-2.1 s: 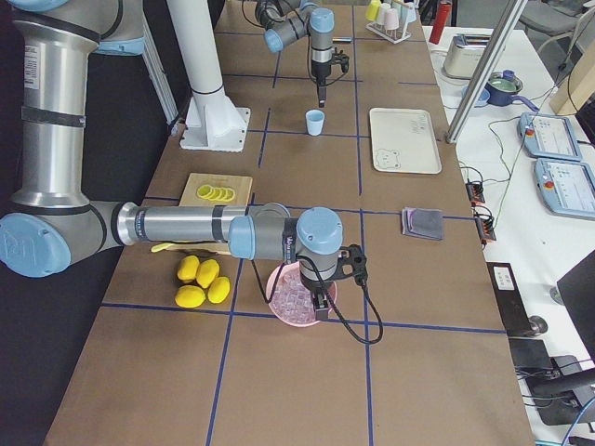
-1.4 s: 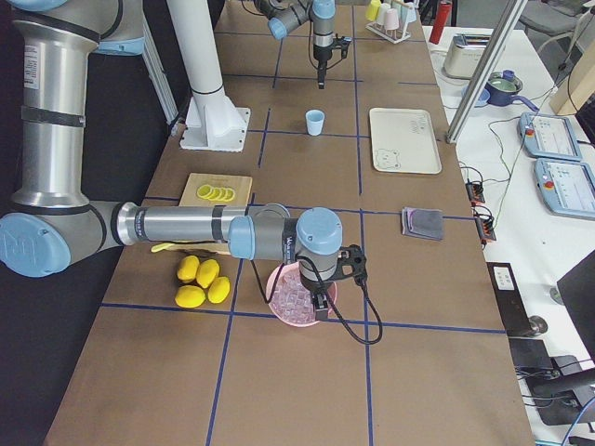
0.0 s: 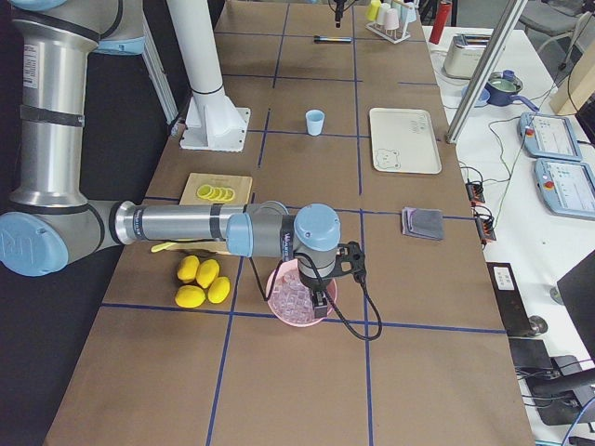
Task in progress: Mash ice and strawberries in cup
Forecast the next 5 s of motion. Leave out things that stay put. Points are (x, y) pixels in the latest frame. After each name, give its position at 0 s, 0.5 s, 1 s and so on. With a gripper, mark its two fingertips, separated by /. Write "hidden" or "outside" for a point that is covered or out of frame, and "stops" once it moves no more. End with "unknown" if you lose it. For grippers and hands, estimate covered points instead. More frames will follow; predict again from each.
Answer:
metal muddler with black tip: (333, 40) (333, 40) (333, 40) (333, 40) (334, 39) (338, 37) (343, 35) (356, 30) (354, 38) (345, 49) (336, 61)
robot's left gripper: (342, 20)/(339, 29) (345, 25)/(344, 34) (348, 30)/(347, 39) (345, 36)/(344, 44) (344, 39)/(343, 45) (344, 41)/(344, 44) (354, 38)/(352, 40) (373, 31)/(370, 32) (374, 24)/(370, 25) (355, 42)/(349, 43) (342, 51)/(336, 51)

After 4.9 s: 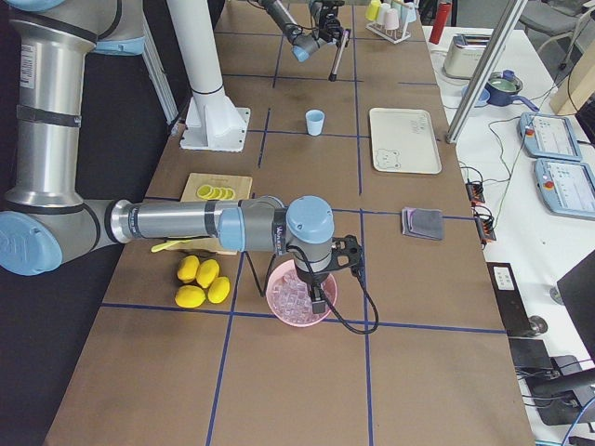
metal muddler with black tip: (339, 55) (329, 70) (320, 82) (313, 92) (314, 94) (315, 97) (318, 101) (320, 105) (322, 96) (328, 86) (340, 73)
robot's left gripper: (345, 48)/(339, 49) (330, 63)/(323, 64) (321, 77)/(315, 78) (319, 86)/(312, 87) (321, 87)/(314, 89) (325, 86)/(319, 88) (328, 93)/(322, 94) (328, 96)/(321, 98) (329, 94)/(322, 95) (332, 79)/(326, 81) (347, 83)/(341, 86)

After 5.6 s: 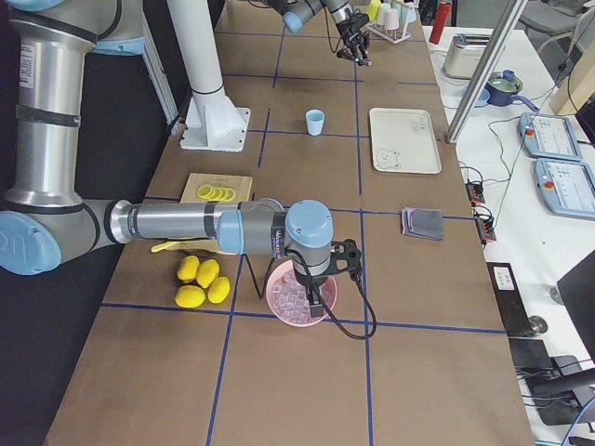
metal muddler with black tip: (354, 59) (353, 29) (345, 23) (338, 22) (334, 28) (331, 34) (330, 37) stops
robot's left gripper: (367, 64)/(362, 68) (369, 35)/(366, 39) (360, 22)/(359, 26) (346, 26)/(345, 29) (344, 33)/(344, 36) (342, 37)/(342, 40) (341, 40)/(341, 43) (340, 40)/(339, 46) (340, 30)/(336, 37) (342, 5)/(339, 11) outside

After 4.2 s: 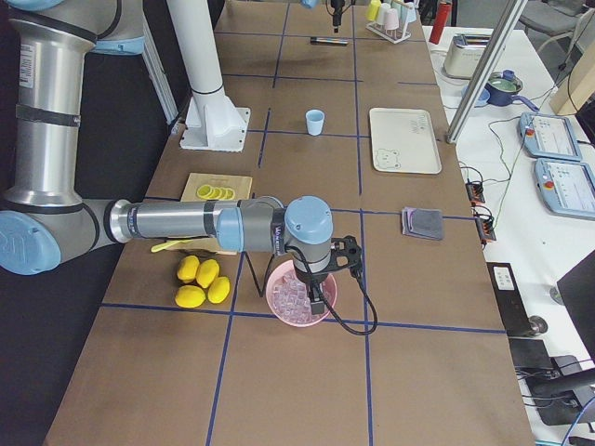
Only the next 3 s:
robot's left gripper: (341, 20)/(338, 27) outside/(340, 5) outside stops

